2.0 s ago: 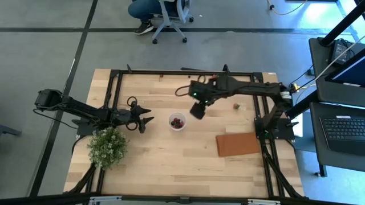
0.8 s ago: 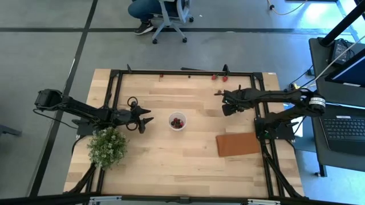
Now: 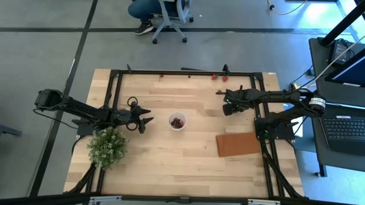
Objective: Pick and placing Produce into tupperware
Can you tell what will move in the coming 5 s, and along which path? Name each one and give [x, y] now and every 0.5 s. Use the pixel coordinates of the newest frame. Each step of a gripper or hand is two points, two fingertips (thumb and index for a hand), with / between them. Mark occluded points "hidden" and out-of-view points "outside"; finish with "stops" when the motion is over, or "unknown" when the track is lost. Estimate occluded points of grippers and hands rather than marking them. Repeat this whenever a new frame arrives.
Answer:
robot's right gripper: [234, 109]/[238, 108] [236, 108]/[236, 108] [236, 108]/[236, 108] [228, 99]/[229, 99] [225, 99]/[231, 96] [229, 103]/[235, 99] [232, 106]/[237, 101] [234, 106]/[237, 102] [236, 104]/[236, 104] [236, 108]/[236, 108] [230, 110]/[231, 110]

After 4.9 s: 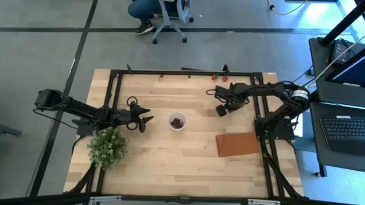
robot's right gripper: [231, 110]/[231, 110] [225, 114]/[225, 114] [224, 113]/[225, 113] [219, 112]/[223, 110] [227, 106]/[232, 99] [234, 102]/[235, 92] [237, 91]/[245, 84] [241, 97]/[251, 94] [237, 101]/[247, 102] [235, 103]/[244, 104] [235, 103]/[244, 104]

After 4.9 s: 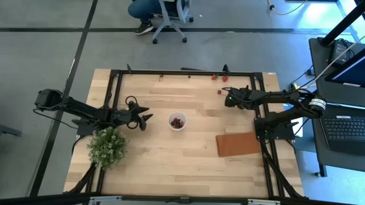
red strawberry with green top: hidden hidden hidden hidden [189, 95] [182, 110] hidden hidden hidden [180, 122] [180, 122]
robot's right gripper: [234, 103]/[244, 104] [236, 103]/[242, 104] [236, 103]/[241, 104] [213, 91]/[217, 89] [194, 90]/[196, 86] [177, 116]/[177, 112] [177, 126]/[177, 121] [176, 125]/[177, 120] [176, 121]/[177, 115] [203, 95]/[205, 89] [217, 79]/[221, 74]

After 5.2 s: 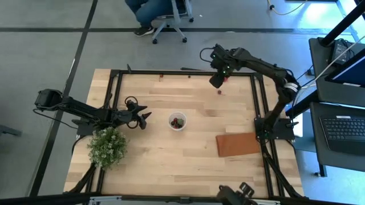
robot's right gripper: [218, 80]/[222, 76] [217, 86]/[221, 81] [219, 95]/[224, 88] [218, 96]/[222, 91] [219, 95]/[220, 93] [207, 86]/[208, 84] [177, 98]/[177, 95] [171, 116]/[171, 113] [176, 125]/[175, 122] stops

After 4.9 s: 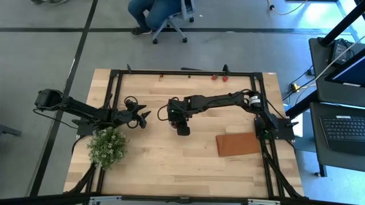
red strawberry with green top: [225, 78] [225, 78] [225, 78] [225, 78] [225, 78] [225, 78] [225, 78] [225, 78] [220, 79] [207, 82] [194, 85]
robot's right gripper: [176, 127]/[176, 121] [178, 111]/[178, 105] [210, 67]/[214, 62] [220, 60]/[229, 55] [221, 68]/[230, 65] [223, 74]/[232, 70] [220, 82]/[229, 79] [221, 81]/[228, 79] [222, 80]/[226, 79] [224, 73]/[228, 71] [200, 76]/[201, 72]

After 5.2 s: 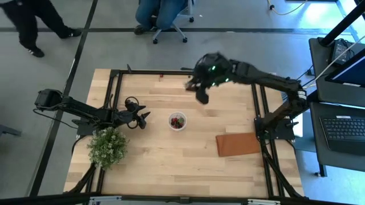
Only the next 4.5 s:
red strawberry with green top: [189, 86] hidden [174, 122] hidden hidden [175, 124] stops
human hand: outside outside outside outside outside outside outside [231, 194]/[236, 188] [227, 184]/[233, 177] [226, 179]/[230, 171]
robot's right gripper: [187, 89]/[187, 84] [177, 118]/[176, 113] [178, 123]/[177, 119] [178, 125]/[177, 120] [178, 125]/[177, 120] [178, 124]/[177, 116] [189, 88]/[189, 79] [202, 64]/[204, 56] [213, 77]/[212, 70] [213, 77]/[210, 71]

